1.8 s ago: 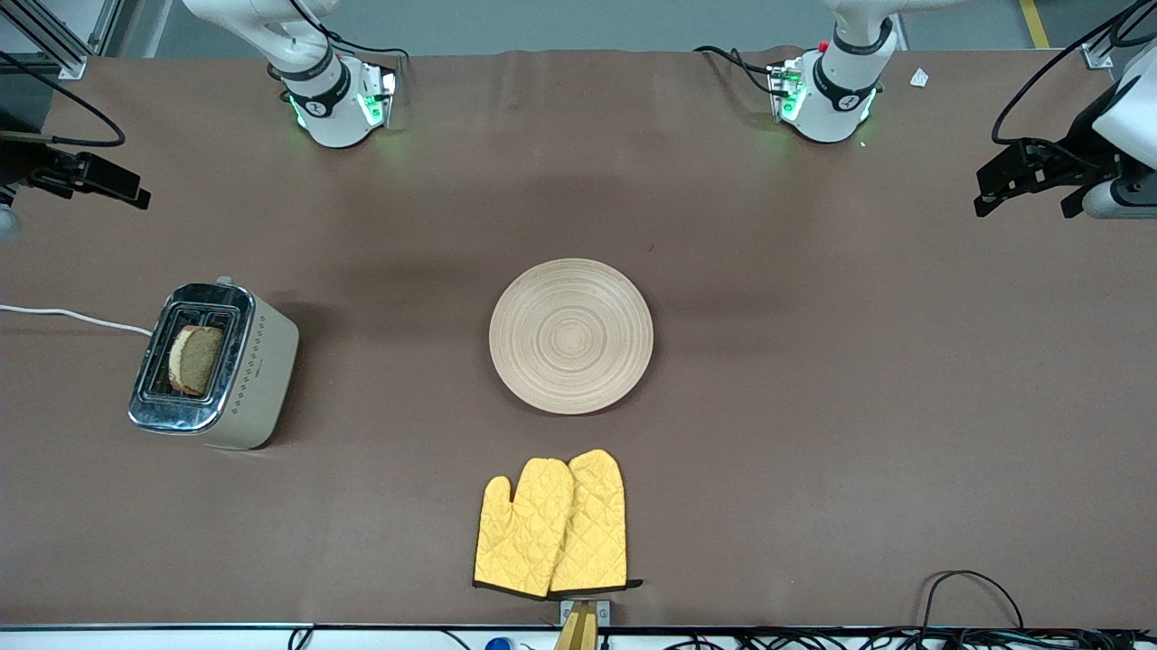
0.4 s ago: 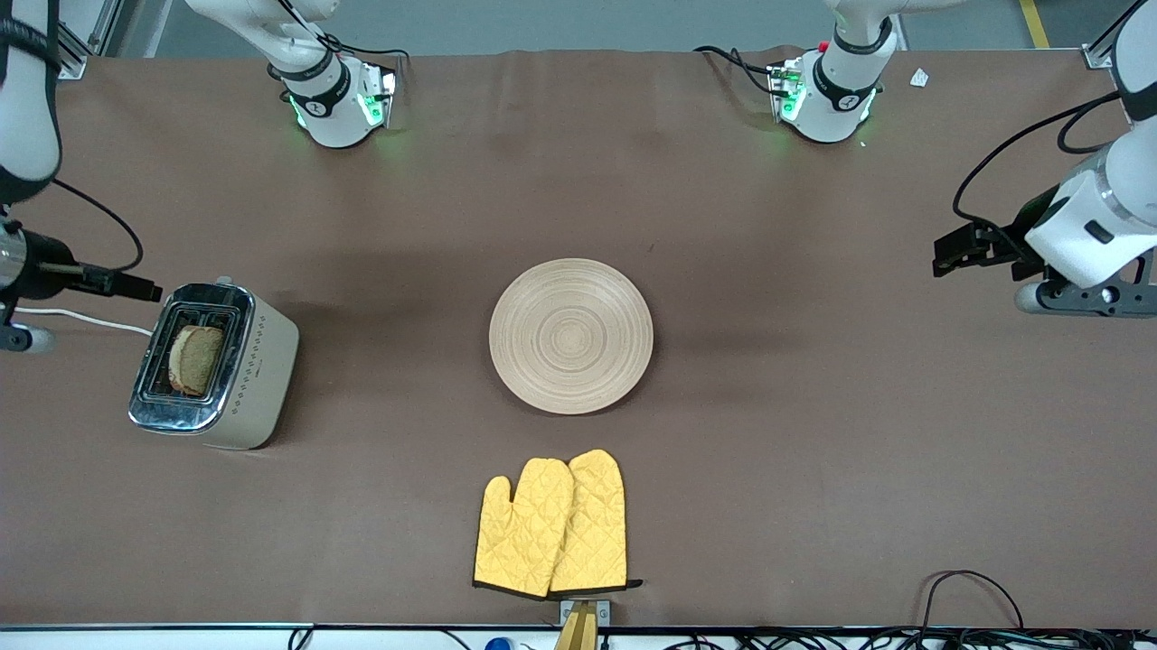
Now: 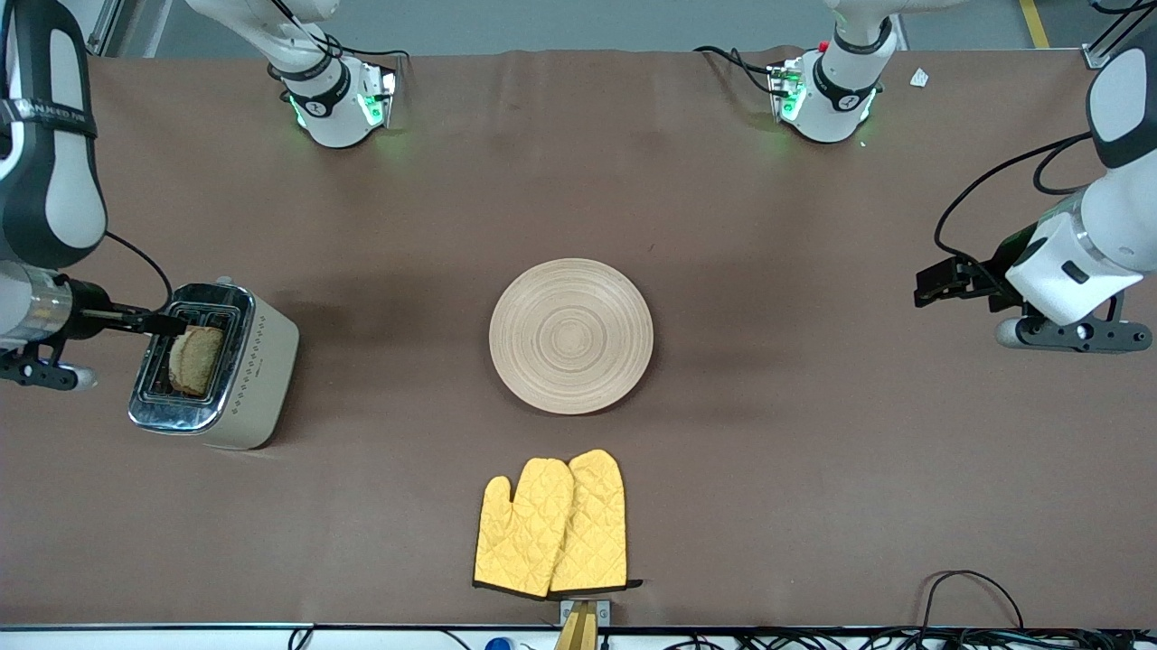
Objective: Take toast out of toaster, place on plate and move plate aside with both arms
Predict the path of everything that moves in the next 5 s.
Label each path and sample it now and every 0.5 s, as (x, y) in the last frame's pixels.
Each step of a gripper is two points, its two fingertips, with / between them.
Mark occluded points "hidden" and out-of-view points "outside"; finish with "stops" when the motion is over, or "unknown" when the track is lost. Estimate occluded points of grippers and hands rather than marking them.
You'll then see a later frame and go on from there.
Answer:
slice of toast: (199, 361) (199, 361) (198, 359) (203, 355) (233, 344) (292, 343) (403, 337) (495, 316) (556, 294) (568, 309) (580, 325)
robot's left gripper: (918, 301)/(986, 305) (902, 313)/(962, 317) (893, 319)/(951, 322) (898, 328)/(947, 326) (895, 332)/(937, 334) (892, 344)/(919, 357) (864, 362)/(881, 387) (843, 365)/(853, 394) (830, 363)/(838, 392) (784, 355)/(788, 383) (751, 359)/(757, 382)
robot's right gripper: (125, 316)/(180, 327) (161, 337)/(203, 344) (185, 341)/(200, 343) (171, 333)/(183, 335) (164, 314)/(171, 314) (276, 310)/(281, 310) (390, 316)/(394, 316) (477, 298)/(480, 299) (541, 271)/(544, 271) (572, 292)/(575, 292) (562, 305)/(565, 305)

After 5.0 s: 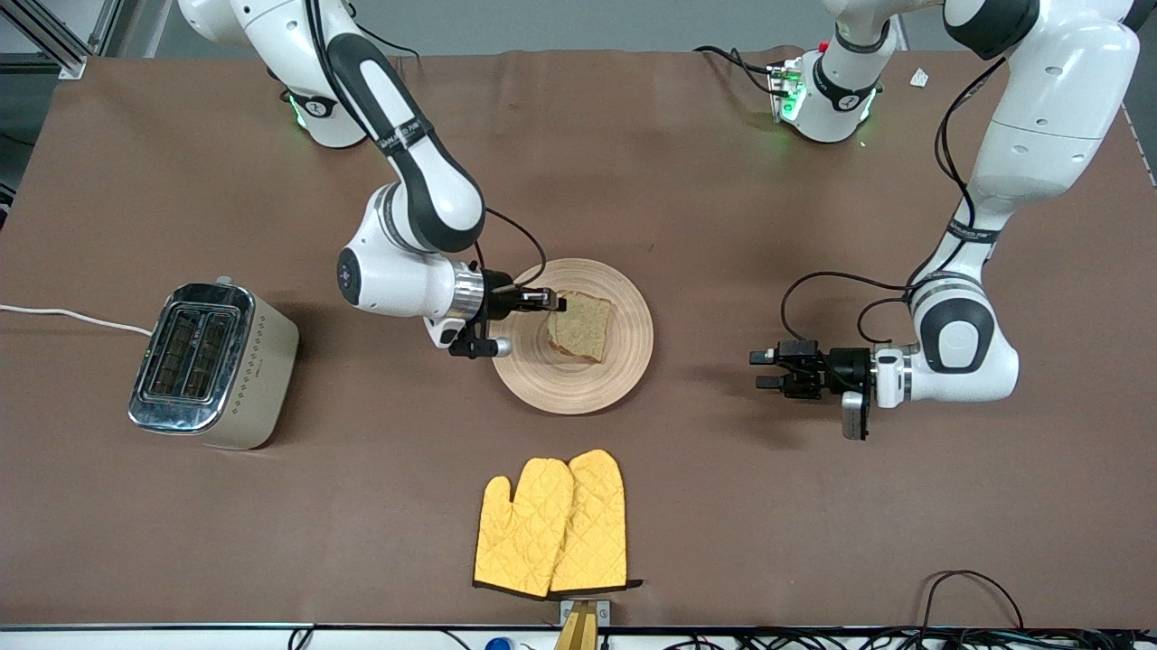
slice of toast: (580, 325) (562, 333) (555, 336) (550, 339) stops
robot's left gripper: (751, 359)/(756, 382) (724, 358)/(731, 379) (709, 357)/(716, 377) (693, 357)/(701, 375) (672, 350)/(679, 366) (660, 349)/(668, 361) (641, 344)/(649, 353) (635, 342)/(643, 349) (630, 340)/(637, 345) stops
robot's right gripper: (562, 305)/(565, 305) (536, 315)/(539, 315) (527, 320)/(530, 320) (515, 324)/(526, 326) (494, 317)/(521, 319) (495, 311)/(523, 317) (443, 322)/(472, 326) (285, 299)/(324, 299) (178, 274)/(236, 272) (65, 256)/(146, 257) (45, 231)/(128, 233)

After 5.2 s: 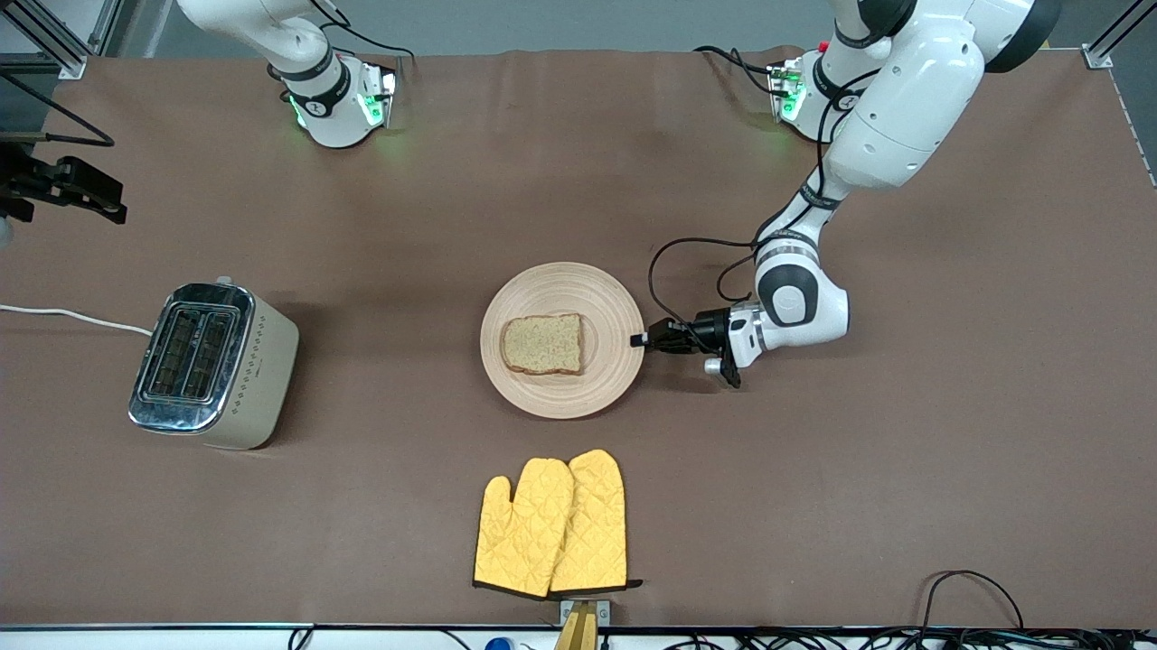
slice of toast: (542, 345) (561, 360) (636, 371) (731, 387) (798, 402) (809, 406) stops
round wooden plate: (562, 339) (582, 356) (660, 367) (757, 383) (823, 398) (834, 402) stops
robot's left gripper: (631, 342)/(633, 344) (653, 356)/(655, 357) (737, 370)/(738, 372) (838, 383)/(839, 384) (900, 392)/(900, 393) (914, 394)/(914, 395) (901, 394)/(902, 395) (916, 401)/(918, 407) (969, 412)/(974, 413) (984, 405)/(1000, 393) (982, 346)/(1023, 327)
robot's right gripper: (35, 214)/(120, 216) (55, 210)/(139, 211) (60, 196)/(139, 198) (69, 179)/(143, 183) (71, 176)/(144, 182) (62, 175)/(136, 181) (27, 182)/(103, 190) (33, 198)/(110, 206) (25, 216)/(102, 223) (23, 241)/(102, 246) (29, 242)/(107, 247)

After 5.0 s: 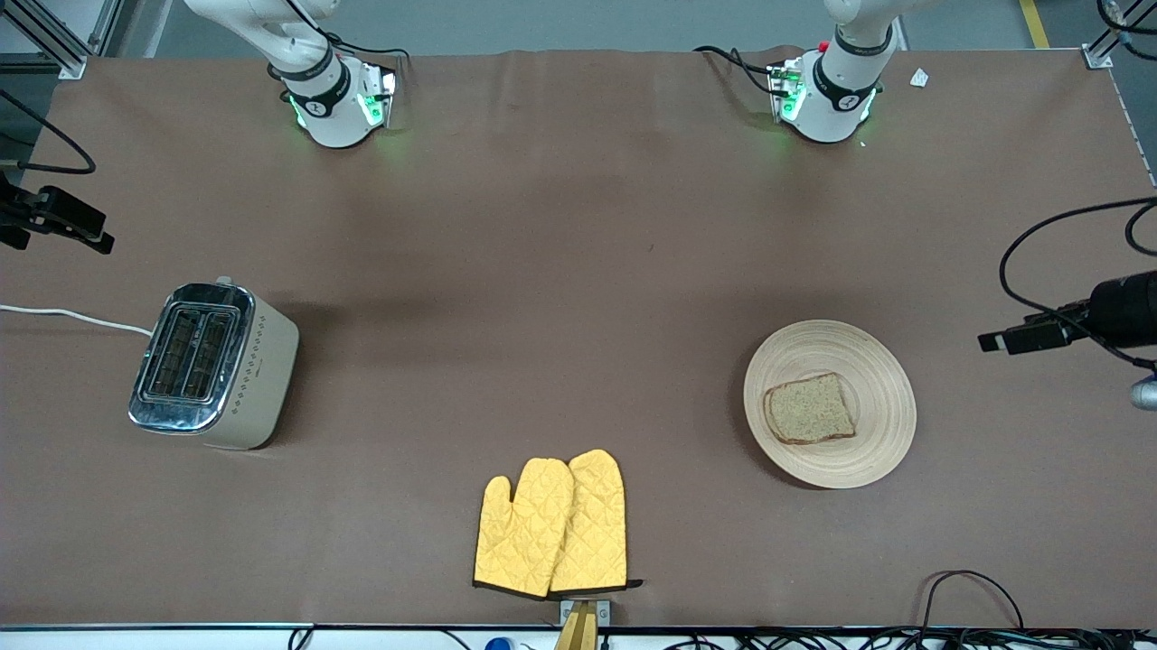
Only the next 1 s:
robot's left gripper: (982, 345)/(1023, 327) (1037, 300)/(1108, 285) (985, 243)/(1065, 237)

